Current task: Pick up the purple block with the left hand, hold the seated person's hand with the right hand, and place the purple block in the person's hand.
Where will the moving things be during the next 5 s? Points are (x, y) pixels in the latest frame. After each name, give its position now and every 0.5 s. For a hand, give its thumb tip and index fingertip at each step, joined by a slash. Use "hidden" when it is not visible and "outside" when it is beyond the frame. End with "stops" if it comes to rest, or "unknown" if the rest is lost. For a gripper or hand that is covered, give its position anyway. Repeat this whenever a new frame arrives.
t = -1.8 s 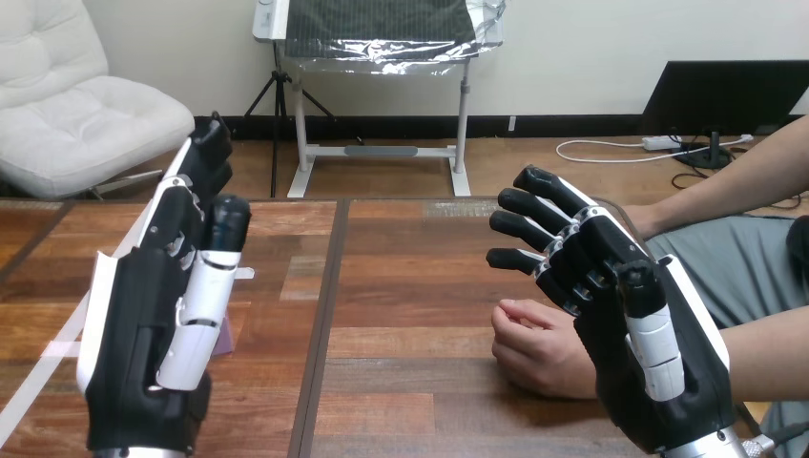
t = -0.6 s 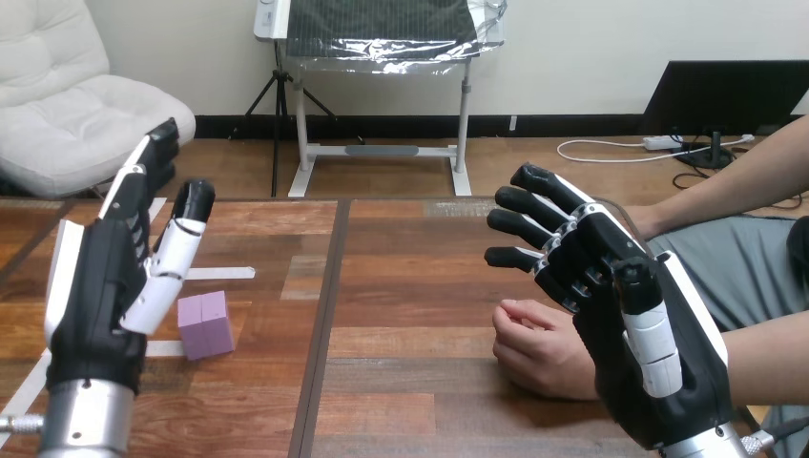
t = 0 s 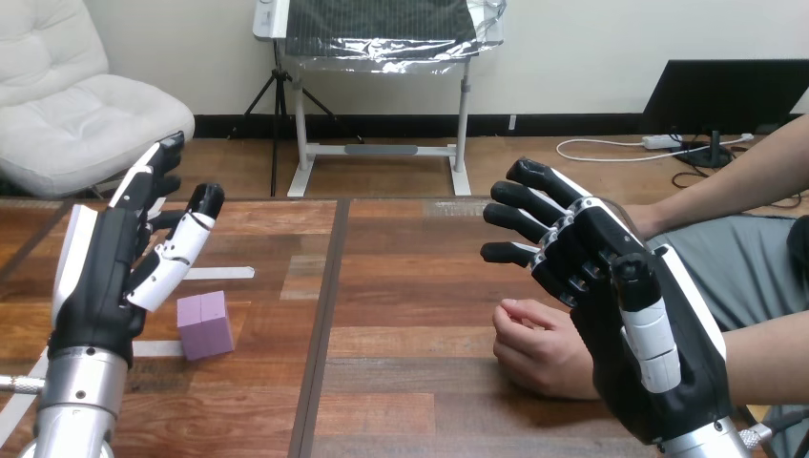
left robot hand: (212, 187)/(180, 134) (227, 210)/(193, 160) (242, 234)/(206, 186) (257, 257)/(220, 213) (258, 277)/(221, 228) (259, 294)/(221, 242) (259, 306)/(219, 252) (255, 321)/(214, 264) (243, 337)/(204, 278) (230, 354)/(193, 292) (228, 353)/(199, 297)

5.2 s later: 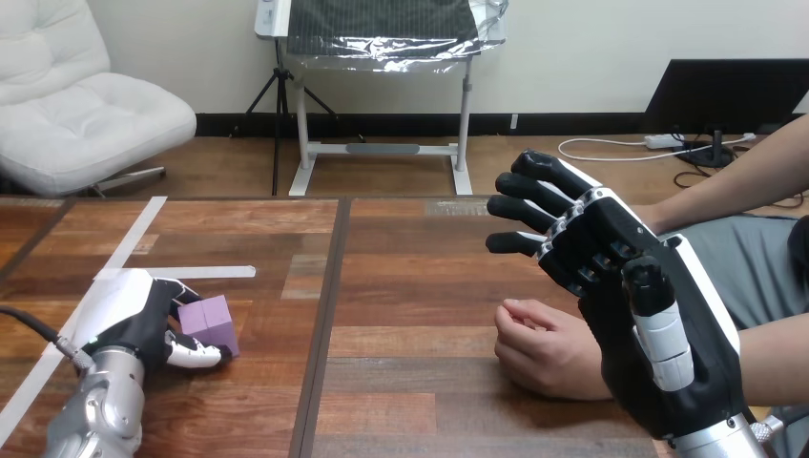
purple block: (209, 328) (211, 330) (213, 327) (217, 321) (226, 309) (239, 287) (251, 279) (256, 263) (256, 241) (258, 221) (262, 215)
left robot hand: (229, 353)/(201, 300) (233, 357)/(204, 305) (236, 352)/(205, 302) (241, 347)/(209, 296) (250, 333)/(215, 281) (268, 314)/(227, 262) (282, 307)/(238, 254) (289, 293)/(240, 236) (292, 274)/(236, 212) (296, 256)/(234, 189) (300, 251)/(240, 180)
right robot hand: (643, 263)/(517, 161) (643, 263)/(517, 161) (643, 263)/(516, 161) (629, 267)/(513, 164) (599, 269)/(512, 171) (579, 272)/(520, 183) (564, 290)/(529, 198) (565, 301)/(547, 206) (578, 308)/(569, 210) (591, 314)/(590, 213) (604, 329)/(604, 221)

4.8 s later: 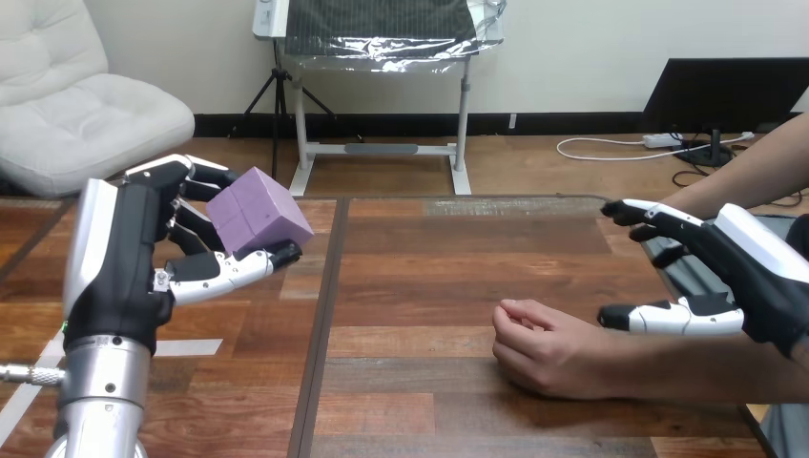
right robot hand: (600, 316)/(602, 210) (611, 348)/(608, 237) (626, 376)/(613, 263) (638, 397)/(616, 281) (650, 416)/(616, 295) (657, 429)/(612, 309) (658, 435)/(609, 319) (657, 433)/(610, 326) (652, 427)/(614, 331) (650, 421)/(621, 334) (647, 416)/(628, 336)

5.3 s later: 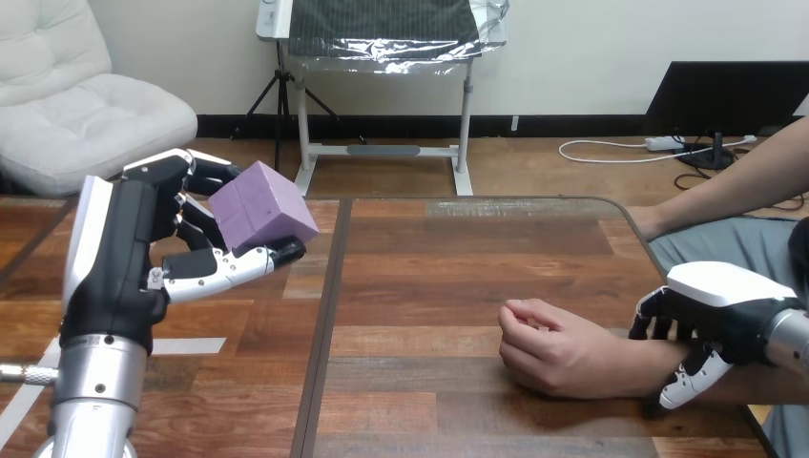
purple block: (263, 209) (262, 208) (262, 207) (261, 208) (264, 213) (276, 220) (293, 225) (311, 231) (327, 233) (341, 230) (362, 225)
left robot hand: (302, 248)/(240, 172) (302, 247)/(240, 171) (302, 246)/(240, 170) (302, 246)/(239, 171) (303, 248)/(241, 178) (313, 252)/(252, 189) (328, 256)/(269, 195) (343, 260)/(287, 202) (357, 260)/(303, 205) (370, 256)/(318, 202) (390, 252)/(340, 197)
right robot hand: (646, 412)/(632, 338) (655, 418)/(633, 339) (661, 423)/(634, 341) (661, 426)/(634, 342) (657, 425)/(631, 341) (650, 417)/(624, 335) (642, 404)/(618, 321) (634, 390)/(612, 307) (625, 378)/(605, 293) (615, 368)/(597, 279) (604, 363)/(587, 271)
person's hand: (508, 302)/(512, 316) (508, 302)/(511, 315) (508, 302)/(510, 315) (508, 303)/(508, 313) (507, 304)/(504, 311) (504, 298)/(495, 310) (501, 282)/(478, 305) (498, 265)/(460, 301) (492, 250)/(445, 297) (484, 235)/(432, 293) (474, 226)/(417, 303)

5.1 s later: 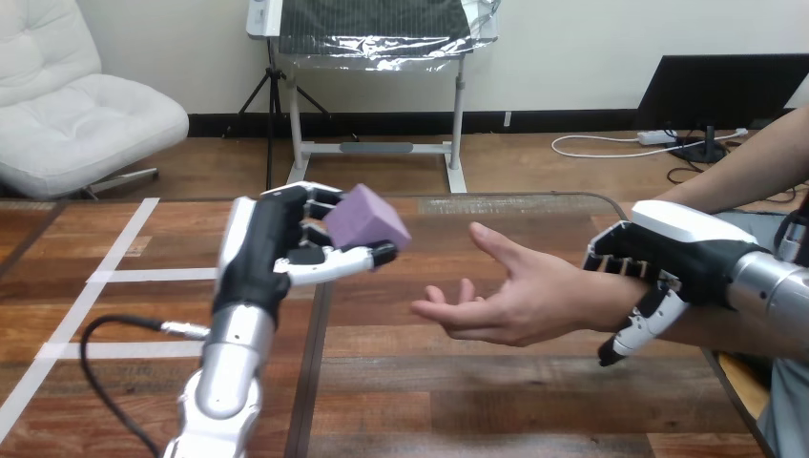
purple block: (367, 224) (397, 224) (424, 235) (426, 237) (425, 238) (425, 239) (425, 238) (426, 238) (427, 241) (429, 245) (430, 252)
left robot hand: (394, 251)/(345, 196) (424, 252)/(377, 197) (450, 261)/(403, 208) (455, 262)/(408, 210) (454, 263)/(408, 211) (454, 264)/(408, 213) (464, 261)/(414, 209) (469, 251)/(420, 204) (446, 218)/(422, 192) (415, 192)/(417, 184) (386, 197)/(394, 194)
right robot hand: (602, 362)/(585, 269) (580, 353)/(561, 263) (564, 348)/(543, 258) (554, 347)/(534, 260) (551, 348)/(531, 261) (549, 349)/(528, 263) (533, 343)/(520, 256) (518, 335)/(512, 249) (512, 326)/(507, 247) stops
person's hand: (471, 225)/(413, 306) (453, 213)/(394, 298) (440, 202)/(400, 286) (433, 200)/(395, 285) (431, 203)/(394, 284) (430, 205)/(393, 283) (431, 205)/(392, 280) (433, 205)/(392, 275) (436, 206)/(392, 266) (437, 209)/(392, 259) (439, 215)/(393, 259)

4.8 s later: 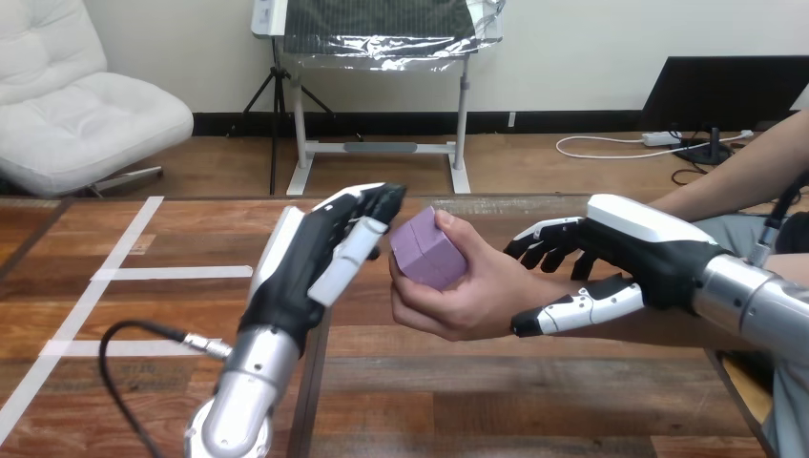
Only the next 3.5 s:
purple block: (429, 249) (432, 256) (430, 258) (428, 258) (431, 257) (437, 262) stops
left robot hand: (398, 192)/(406, 189) (368, 204)/(377, 201) (339, 206)/(348, 204) (303, 209)/(326, 199) (267, 211)/(311, 201) (223, 202)/(292, 205) (202, 188)/(279, 185) (198, 177)/(281, 171)
right robot hand: (513, 326)/(504, 252) (520, 314)/(512, 238) (527, 272)/(521, 195) (559, 232)/(530, 162) (589, 211)/(533, 140) (630, 204)/(531, 117) (653, 218)/(530, 117) (650, 245)/(525, 141)
person's hand: (437, 213)/(392, 257) (441, 219)/(396, 262) (439, 223)/(393, 264) (438, 221)/(391, 264) (442, 220)/(394, 263) (448, 226)/(399, 269) stops

